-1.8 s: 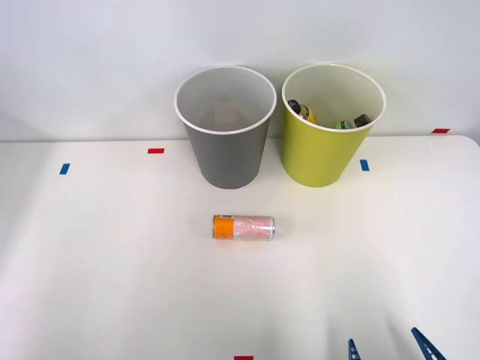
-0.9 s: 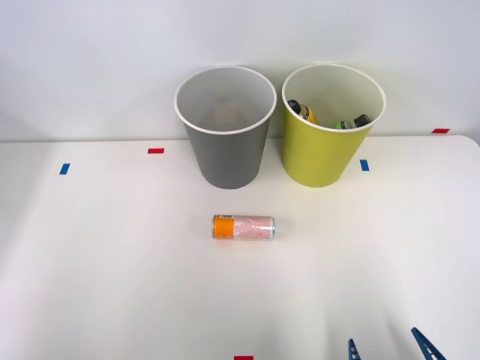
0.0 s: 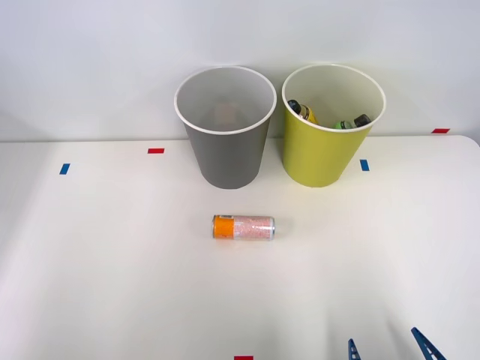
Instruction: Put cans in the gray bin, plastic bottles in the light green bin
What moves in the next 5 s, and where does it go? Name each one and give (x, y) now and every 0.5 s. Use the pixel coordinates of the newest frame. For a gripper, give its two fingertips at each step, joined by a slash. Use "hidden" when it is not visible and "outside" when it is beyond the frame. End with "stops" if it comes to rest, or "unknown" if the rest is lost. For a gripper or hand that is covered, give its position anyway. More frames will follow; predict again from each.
robot's right gripper: (354, 343)/(413, 333) (354, 343)/(413, 333) (354, 343)/(413, 333) (354, 343)/(413, 333) (354, 343)/(413, 333) (354, 343)/(413, 333) (353, 347)/(411, 338) (352, 333)/(410, 321) (345, 305)/(400, 299) (314, 284)/(363, 271) (289, 261)/(334, 246)

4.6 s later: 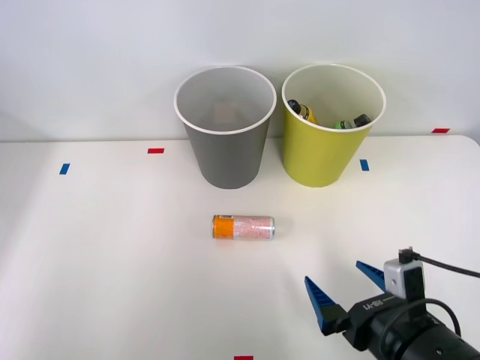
orange and pink can: (244, 227) (244, 227) (244, 227) (244, 227) (244, 227) (244, 227) (244, 227) (244, 227) (242, 225) (239, 223) (234, 216)
robot's right gripper: (309, 279)/(356, 265) (284, 260)/(328, 245) (260, 267)/(303, 241) (249, 276)/(282, 235) (241, 259)/(254, 209) (234, 255)/(238, 207) (235, 253)/(239, 207) (230, 252)/(235, 208) (229, 242)/(232, 209) (229, 224)/(229, 222) (215, 210)/(215, 209)

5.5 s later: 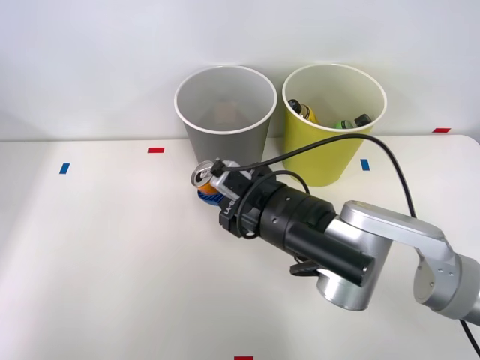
orange and pink can: (223, 196) (238, 170) (239, 138) (239, 94) (224, 66) (212, 82) hidden hidden hidden hidden hidden
robot's right gripper: (206, 182)/(206, 181) (223, 159)/(224, 158) (226, 122)/(227, 121) (228, 73)/(229, 73) (222, 46)/(223, 45) (190, 33)/(213, 26) (178, 36)/(227, 14) (209, 50)/(261, 27) (294, 91)/(342, 76) (353, 159)/(390, 157) (376, 196)/(411, 195)

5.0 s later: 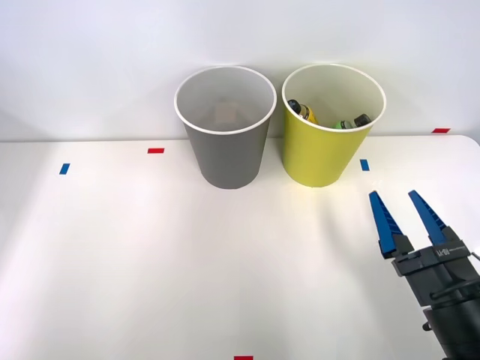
robot's right gripper: (376, 196)/(411, 195) (385, 218)/(428, 219) (385, 234)/(431, 235) (370, 248)/(421, 244) (372, 272)/(428, 267) (369, 312)/(427, 303) (375, 333)/(433, 326) (366, 345)/(423, 339) stops

